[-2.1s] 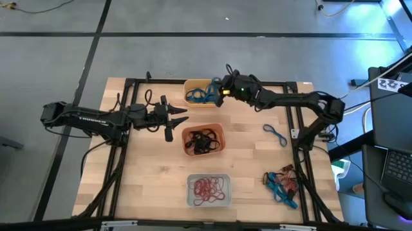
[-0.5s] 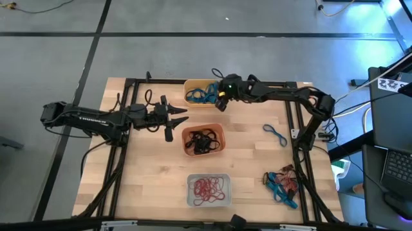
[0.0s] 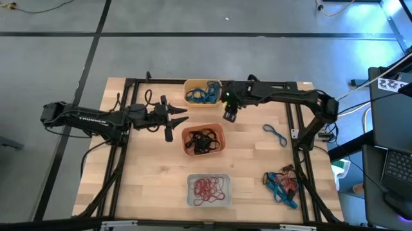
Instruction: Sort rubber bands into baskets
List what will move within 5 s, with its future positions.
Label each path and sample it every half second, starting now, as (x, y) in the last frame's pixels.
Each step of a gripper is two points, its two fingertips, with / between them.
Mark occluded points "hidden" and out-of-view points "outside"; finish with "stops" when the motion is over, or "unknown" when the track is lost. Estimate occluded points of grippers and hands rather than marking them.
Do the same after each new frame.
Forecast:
blue rubber band: (275, 135) (275, 135) (275, 135) (275, 135) (275, 135) (275, 135) (275, 135) (271, 132) (258, 123) (238, 108) (218, 94)
robot's right gripper: (226, 108)/(229, 102) (249, 115)/(253, 109) (268, 125)/(272, 120) (272, 132)/(276, 127) (273, 133)/(277, 128) (274, 134)/(277, 129) (273, 136)/(276, 132) (271, 133)/(272, 133) (260, 122)/(260, 122) (239, 107)/(239, 106) (219, 96)/(219, 96)

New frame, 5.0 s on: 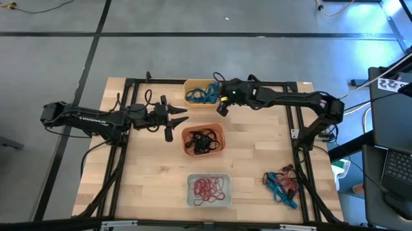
blue rubber band: (218, 94) (210, 90) (209, 91) (207, 92) stops
robot's right gripper: (219, 96)/(219, 96) (213, 85)/(213, 84) (214, 90)/(216, 86) (222, 100)/(225, 94) (240, 125)/(242, 118) (250, 145)/(251, 138) (261, 163)/(262, 156) (266, 175)/(266, 168) (266, 178)/(267, 171) (266, 175)/(266, 173) (256, 170)/(256, 170)

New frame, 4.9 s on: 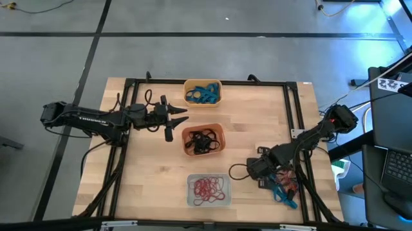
black rubber band: hidden hidden (223, 146) (210, 138) stops
robot's right gripper: (259, 172)/(259, 172) (242, 159)/(242, 158) (225, 143)/(226, 142) (216, 134)/(216, 134) (218, 142)/(220, 136) (235, 148)/(237, 142) (252, 155)/(254, 149) (267, 166)/(268, 162) (280, 178)/(281, 174) (281, 181)/(281, 178) (282, 182)/(283, 179)

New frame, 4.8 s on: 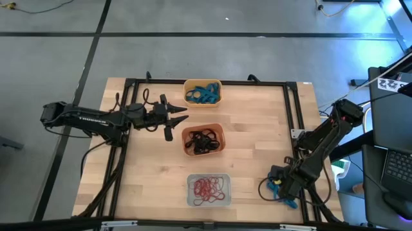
red rubber band: hidden hidden hidden hidden hidden (241, 166) (236, 169) (229, 177) (224, 186) (219, 193) (217, 194)
robot's right gripper: (281, 183)/(282, 180) (283, 182)/(283, 179) (283, 181)/(283, 181) (275, 179)/(275, 179) (259, 170)/(259, 170) (248, 164)/(248, 164) (237, 167)/(237, 167) (225, 179)/(225, 178) (219, 188)/(218, 185) (233, 185)/(234, 176) (258, 177)/(259, 169)

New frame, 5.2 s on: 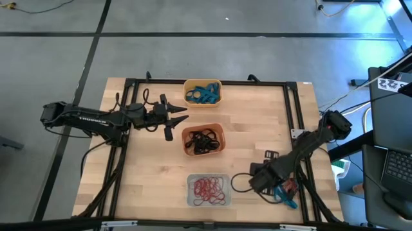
black rubber band: hidden hidden hidden hidden hidden hidden hidden (215, 131) (202, 136) (196, 138) (198, 139)
robot's right gripper: (266, 178)/(268, 170) (279, 177)/(280, 170) (278, 176)/(279, 169) (277, 174)/(277, 173) (274, 166)/(274, 166) (257, 154)/(257, 153) (242, 138)/(242, 138) (222, 129)/(223, 129) (214, 129)/(214, 129) (211, 135)/(211, 135) (213, 143)/(214, 134)

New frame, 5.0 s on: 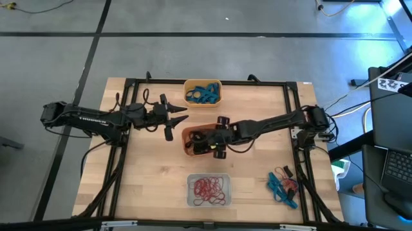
robot's right gripper: (213, 143)/(214, 134) (229, 158)/(229, 148) (244, 162)/(245, 152) (264, 159)/(268, 150) (278, 169)/(283, 162) (283, 173)/(289, 166) (282, 172)/(288, 167) (284, 172)/(285, 170) (283, 168)/(284, 167) (269, 155)/(270, 154) (266, 154)/(269, 150)

